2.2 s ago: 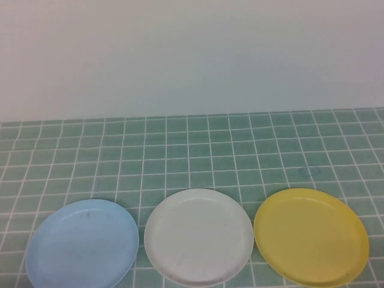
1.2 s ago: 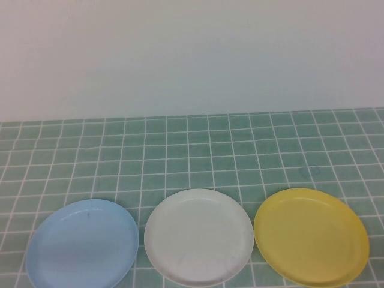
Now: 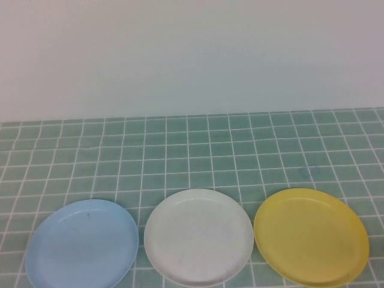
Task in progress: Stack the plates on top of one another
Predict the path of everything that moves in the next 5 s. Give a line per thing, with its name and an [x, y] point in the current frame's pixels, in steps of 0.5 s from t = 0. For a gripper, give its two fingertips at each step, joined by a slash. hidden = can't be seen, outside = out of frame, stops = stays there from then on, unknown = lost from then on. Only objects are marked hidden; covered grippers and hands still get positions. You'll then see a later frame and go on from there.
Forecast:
robot's left gripper: outside outside outside outside outside outside outside outside [10, 220]/[17, 218] [5, 242]/[32, 236] [4, 246]/[20, 241]

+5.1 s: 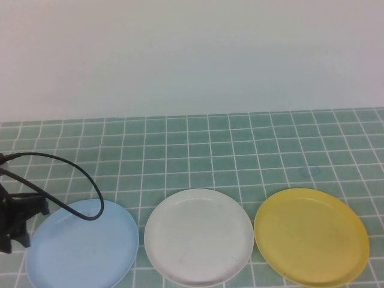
light blue plate: [82, 246] [82, 246] [82, 246] [82, 244] [82, 242] [82, 240] [91, 218] [147, 186] [189, 218] [195, 229] [198, 232]
robot's left gripper: [11, 245]/[25, 240] [24, 252]/[38, 247] [13, 246]/[34, 240] [17, 245]/[33, 241] [23, 256]/[32, 253] [27, 258]/[27, 258] [20, 226]/[20, 226] [109, 189]/[109, 189] [140, 208]/[140, 208] [148, 216]/[148, 216] [145, 218]/[155, 219]

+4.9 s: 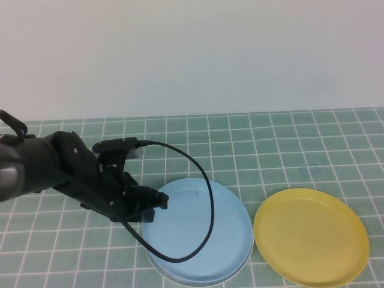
yellow plate: [311, 238] [311, 238] [311, 238] [311, 238] [311, 238] [312, 238] [313, 224] [315, 190] [266, 176] [199, 231] [202, 231]
robot's left gripper: [148, 216]/[152, 217] [132, 208]/[144, 209] [84, 141]/[84, 141] [49, 126]/[49, 126] [47, 123]/[47, 123] [56, 127]/[56, 127] [57, 127]/[57, 127] [57, 127]/[57, 127] [57, 127]/[57, 127] [60, 126]/[60, 126] [60, 126]/[60, 126]
robot's right gripper: outside outside outside outside [357, 216]/[379, 217] [353, 226]/[367, 226] [359, 233]/[361, 233] [364, 199]/[364, 199] [298, 154]/[299, 154] [240, 207]/[241, 206] [240, 205]/[244, 203]

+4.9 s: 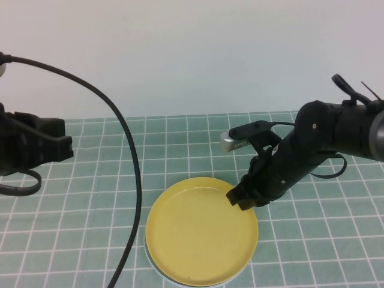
robot's left gripper: [60, 126]/[60, 126] [58, 122]/[58, 122] [38, 123]/[38, 123] outside outside outside outside stops
robot's right gripper: [241, 205]/[243, 204] [242, 192]/[250, 189] [301, 130]/[302, 129] outside outside outside outside outside outside outside outside

